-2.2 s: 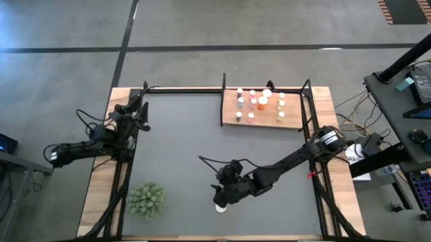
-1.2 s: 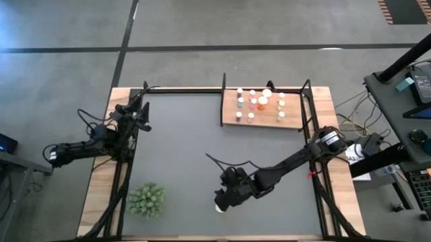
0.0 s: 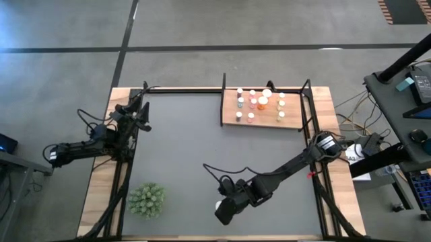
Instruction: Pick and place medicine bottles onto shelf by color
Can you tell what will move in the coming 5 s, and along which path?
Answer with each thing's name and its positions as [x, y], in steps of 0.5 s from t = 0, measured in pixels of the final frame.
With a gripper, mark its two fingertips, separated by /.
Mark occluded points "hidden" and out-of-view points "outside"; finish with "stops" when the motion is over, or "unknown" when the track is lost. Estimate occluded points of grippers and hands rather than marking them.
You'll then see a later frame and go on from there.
robot's right gripper: [219, 208]/[225, 200] [220, 212]/[227, 200] [218, 215]/[225, 202] [217, 215]/[224, 202] [216, 215]/[223, 203] [217, 211]/[221, 204] [220, 194]/[226, 188] [227, 168]/[234, 163] [247, 140]/[254, 139] [257, 129]/[265, 130] [259, 121]/[267, 123]

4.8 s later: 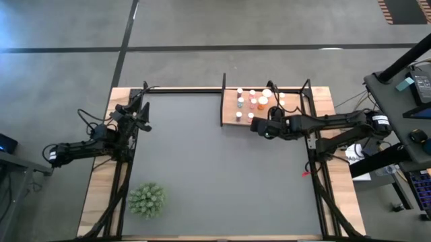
robot's right gripper: [258, 124]/[266, 126] [262, 117]/[269, 120] [262, 115]/[269, 119] [262, 112]/[269, 116] [261, 112]/[268, 116] [260, 111]/[270, 116] [256, 114]/[270, 118] [248, 121]/[260, 118] [256, 124]/[262, 115] [266, 125]/[273, 114] [268, 125]/[275, 113]

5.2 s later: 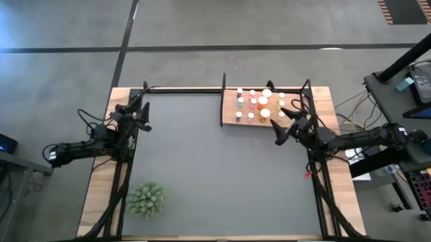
robot's right gripper: [269, 121]/[279, 109] [271, 117]/[282, 107] [275, 115]/[285, 105] [288, 108]/[296, 100] [293, 101]/[302, 95] stops

